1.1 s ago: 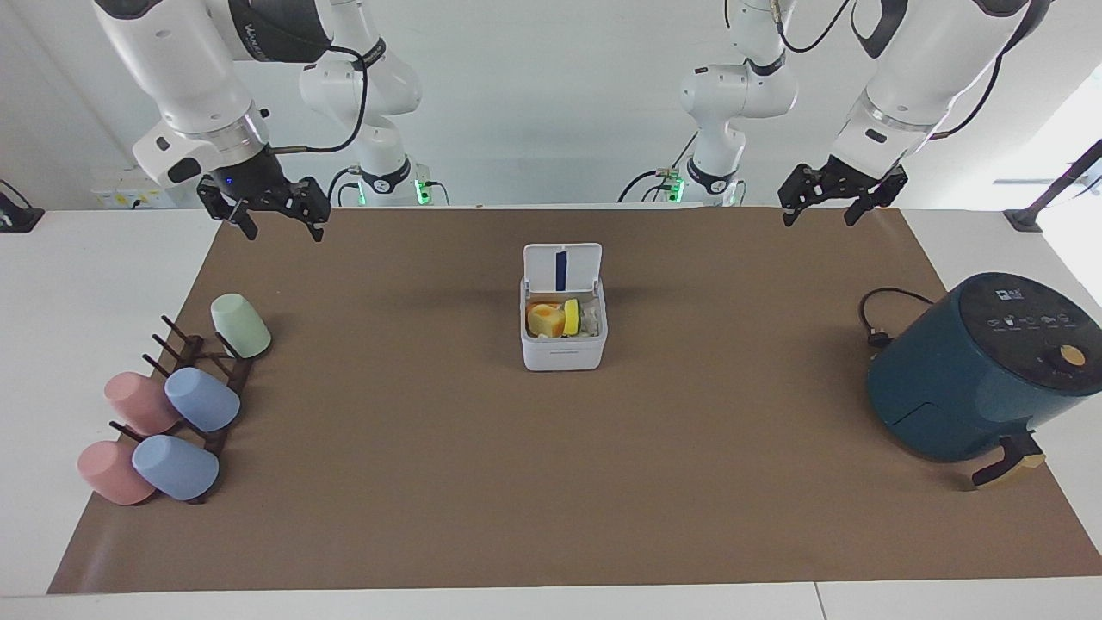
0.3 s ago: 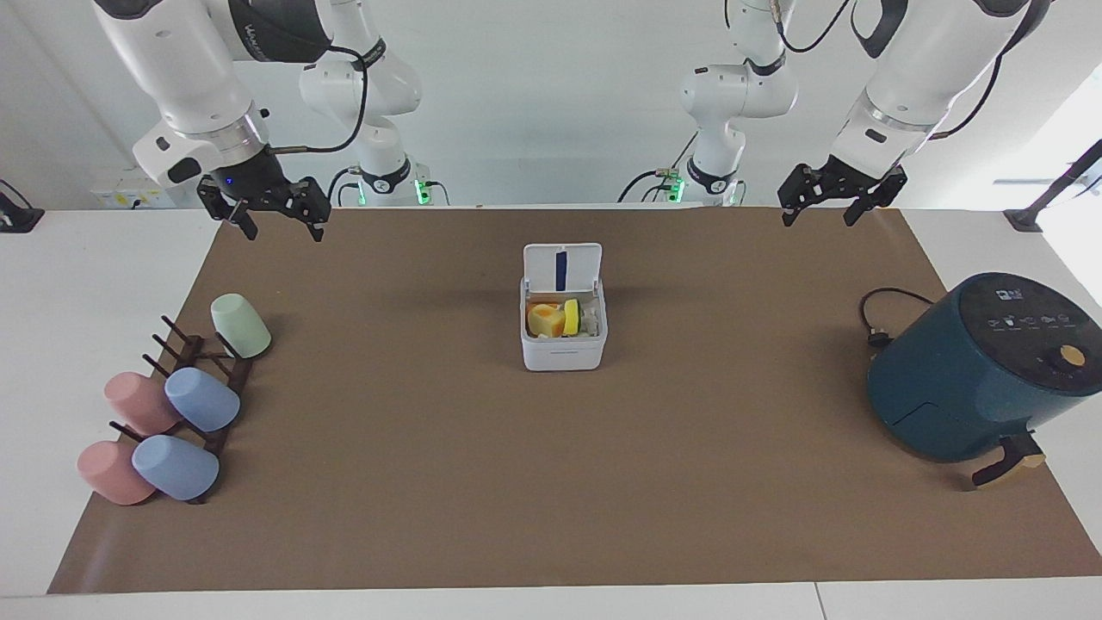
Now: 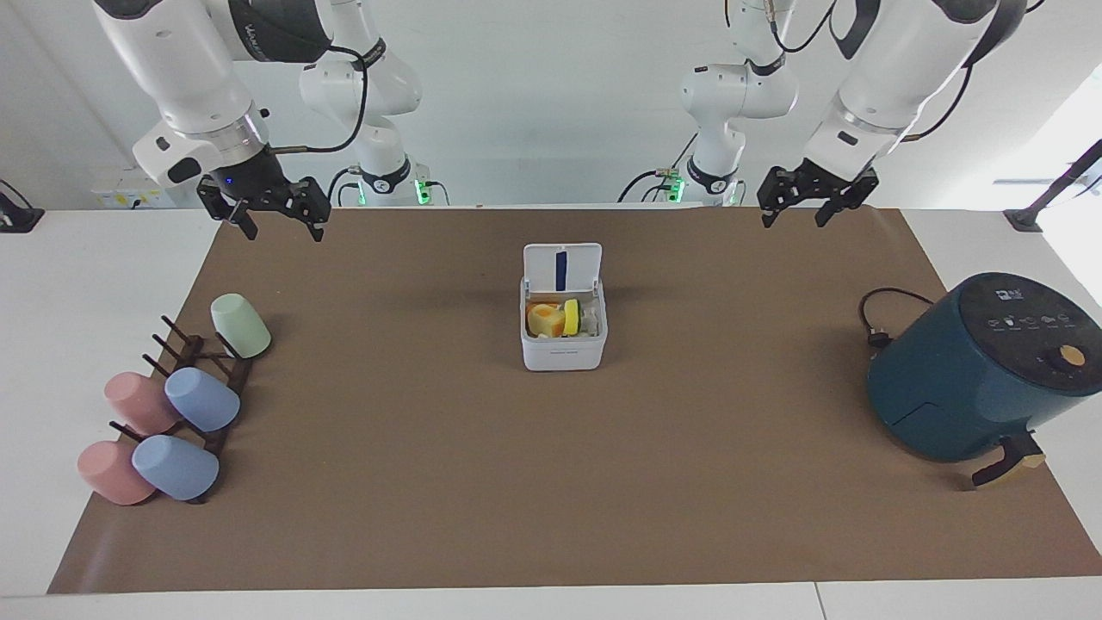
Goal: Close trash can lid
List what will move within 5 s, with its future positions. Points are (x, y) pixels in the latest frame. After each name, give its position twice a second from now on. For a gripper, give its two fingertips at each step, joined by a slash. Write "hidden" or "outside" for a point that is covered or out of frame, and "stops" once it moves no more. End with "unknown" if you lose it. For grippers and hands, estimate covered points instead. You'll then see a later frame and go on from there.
white trash can lid: (561, 267) (561, 267) (561, 267) (562, 269) (563, 280) (563, 299) stops
robot's left gripper: (769, 223)/(820, 222) (643, 212)/(645, 212) (579, 231)/(579, 231) (571, 248)/(572, 248) (574, 272)/(574, 272) (577, 310)/(577, 310) (576, 322)/(576, 322) (573, 326)/(574, 326) (571, 328)/(572, 328) (585, 318)/(585, 318) (720, 289)/(730, 288)

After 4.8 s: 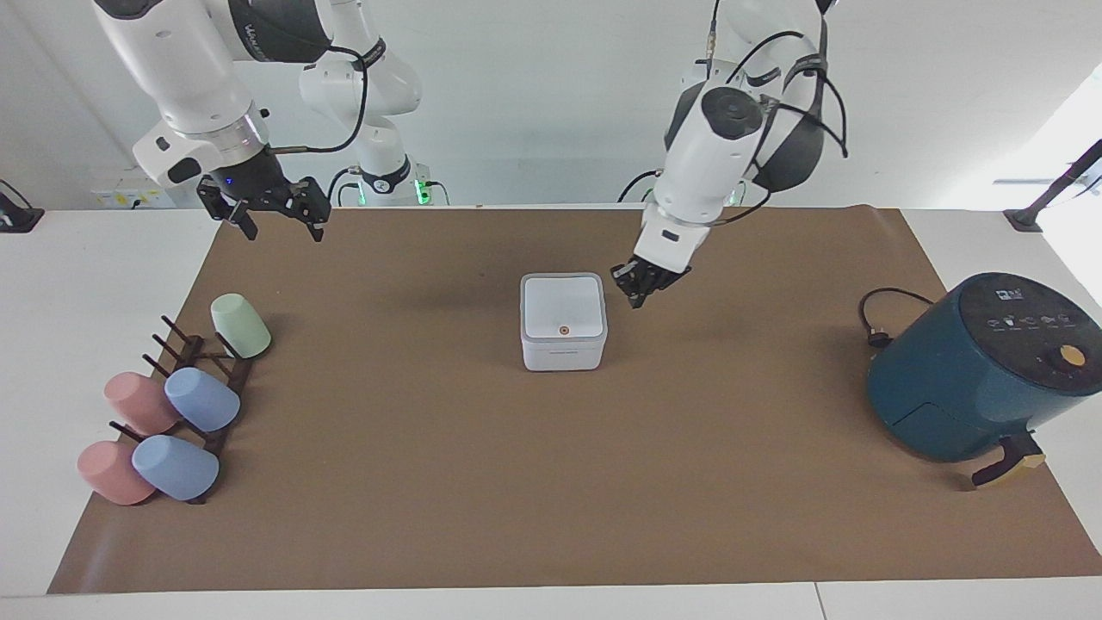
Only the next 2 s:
robot's left gripper: (636, 306)/(637, 306) (793, 266)/(827, 264) (828, 220)/(885, 219) (801, 219)/(860, 221) (794, 217)/(853, 220)

